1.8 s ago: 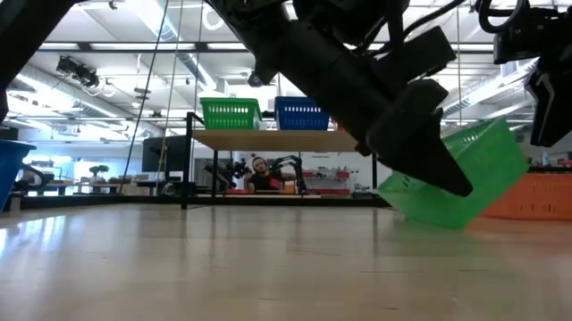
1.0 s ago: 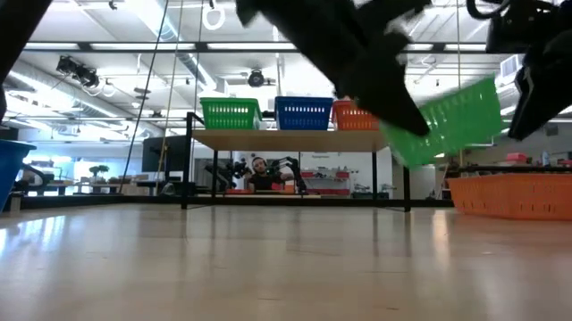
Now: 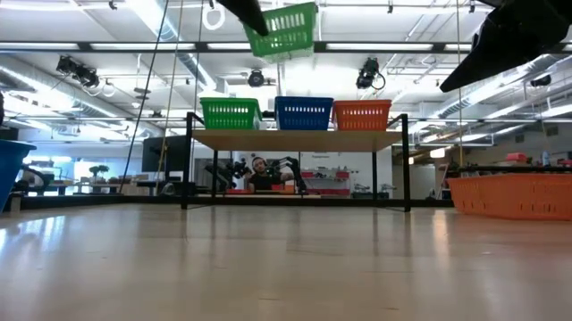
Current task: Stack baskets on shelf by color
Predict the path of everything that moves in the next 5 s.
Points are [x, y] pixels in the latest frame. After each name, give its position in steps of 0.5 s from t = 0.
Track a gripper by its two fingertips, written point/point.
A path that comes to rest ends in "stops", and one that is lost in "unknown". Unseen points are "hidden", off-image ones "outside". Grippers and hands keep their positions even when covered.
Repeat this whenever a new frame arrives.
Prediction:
green plastic basket: [282, 32] [251, 60] [239, 80] [236, 90] [236, 91] [234, 98] [233, 105] stops
blue plastic basket: [5, 177] [5, 177] [5, 177] [5, 177] [5, 177] [5, 177] [5, 177] [10, 179] [23, 184] [35, 189] [69, 191]
robot's left gripper: [266, 35]/[266, 35] [235, 60]/[235, 60] [223, 77]/[223, 77] [220, 88]/[220, 88] [224, 87]/[223, 87] [229, 83]/[227, 83] [191, 59]/[185, 52] outside outside outside [145, 207]/[138, 213]
robot's right gripper: [441, 89]/[441, 89] [440, 88]/[439, 88] [440, 89]/[439, 88] [441, 89]/[439, 89] [441, 89]/[439, 89] [441, 89]/[439, 89] [434, 96]/[435, 95] [428, 122]/[429, 119] [414, 117]/[415, 112] [414, 117]/[414, 112] [412, 121]/[413, 116]

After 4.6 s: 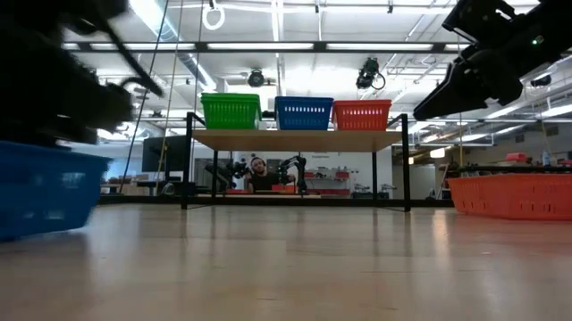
blue plastic basket: [38, 190] [77, 191] [117, 191] [136, 192] [136, 192] [141, 190] [181, 162] [265, 74] [286, 62] [301, 56] [295, 76]
robot's left gripper: outside [153, 206]/[149, 211] [157, 152]/[151, 153] [93, 146]/[73, 147] [96, 175]/[65, 184] [95, 203]/[80, 210] [156, 193]/[155, 193] [275, 77]/[275, 77] [305, 39]/[305, 39] [303, 68]/[303, 68] [296, 86]/[296, 86]
robot's right gripper: [413, 117]/[414, 113] [413, 121]/[413, 117] [415, 127]/[416, 122] [416, 128]/[417, 124] [414, 126]/[415, 122] [412, 128]/[414, 124] stops

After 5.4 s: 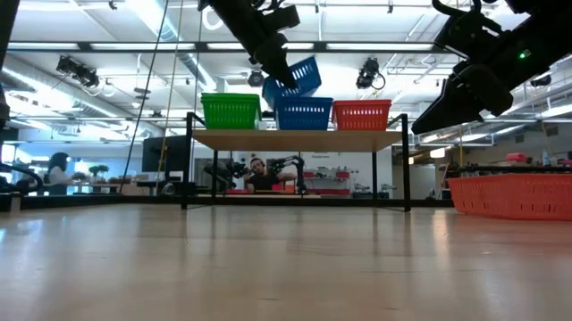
blue plastic basket: [291, 82] [293, 85] [290, 90] [294, 110] [294, 110] [294, 110] [292, 111] [291, 111] [290, 110] [292, 110] [295, 108]
blue plastic basket: [303, 114] [301, 114] [294, 113] [294, 114] [294, 114] [294, 114] [292, 114] [291, 114] [290, 114] [292, 114] [295, 113]
robot's left gripper: [295, 87]/[295, 87] [292, 88]/[294, 88] [287, 93]/[289, 94] [296, 85]/[299, 86] [290, 89]/[292, 90] [290, 88]/[292, 90] [284, 93]/[285, 95] [287, 111]/[287, 113] [299, 100]/[300, 102] [307, 95]/[307, 96] [309, 93]/[309, 94]

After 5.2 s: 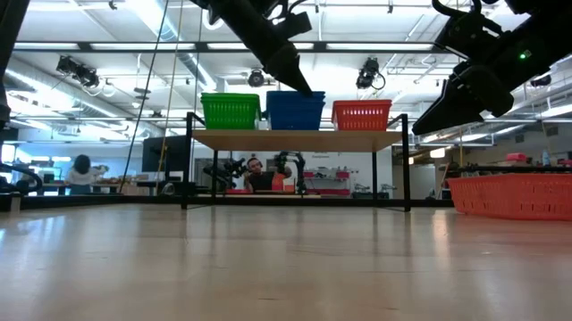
robot's left gripper: [309, 93]/[310, 93] [307, 95]/[308, 96] [314, 87]/[315, 88] [311, 42]/[313, 43] [258, 37]/[259, 37] [231, 73]/[231, 72] [189, 78]/[188, 77] [186, 97]/[185, 96] [181, 121]/[180, 120] [175, 120]/[174, 120] [175, 127]/[175, 126]
robot's right gripper: [412, 132]/[413, 128] [413, 133]/[414, 129] [413, 134]/[414, 130] [414, 135]/[415, 131] [414, 135]/[415, 131] [413, 137]/[414, 133] [403, 134]/[406, 131] [403, 134]/[405, 132] [483, 131]/[476, 129] [561, 177]/[540, 170] [561, 198]/[547, 188]

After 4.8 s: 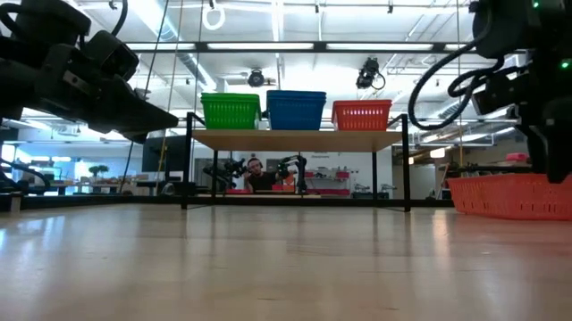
orange plastic basket: [518, 196] [518, 196] [527, 156] [434, 56] [372, 61] [366, 84] [371, 79] [366, 103] [365, 111] stops
robot's left gripper: [177, 121]/[176, 121] [175, 128]/[175, 127] [176, 128]/[175, 128] [175, 130]/[174, 129] [175, 130]/[174, 129] [175, 131]/[174, 130] [174, 133]/[173, 132] [173, 136]/[172, 135] [173, 136]/[172, 135] [183, 99]/[183, 98] [188, 101]/[188, 101]
robot's right gripper: [557, 182]/[543, 175] outside/[558, 200] [552, 169]/[551, 168] [442, 72]/[442, 72] [364, 65]/[364, 65] [372, 105]/[371, 105] [376, 90]/[376, 90] [381, 93]/[381, 92] [380, 91]/[380, 90] [379, 48]/[381, 51] [421, 52]/[423, 58]

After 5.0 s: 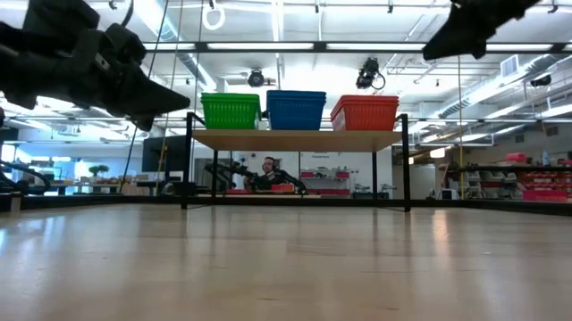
robot's left gripper: [188, 101]/[188, 101] [178, 63]/[178, 63] [156, 81]/[156, 81] [154, 80]/[154, 80] [154, 85]/[154, 85] [155, 80]/[154, 80] stops
robot's right gripper: [421, 52]/[423, 58] [430, 68]/[430, 70] [432, 96]/[432, 97] [436, 101]/[436, 101] [447, 82]/[446, 82] [449, 109]/[449, 110] stops

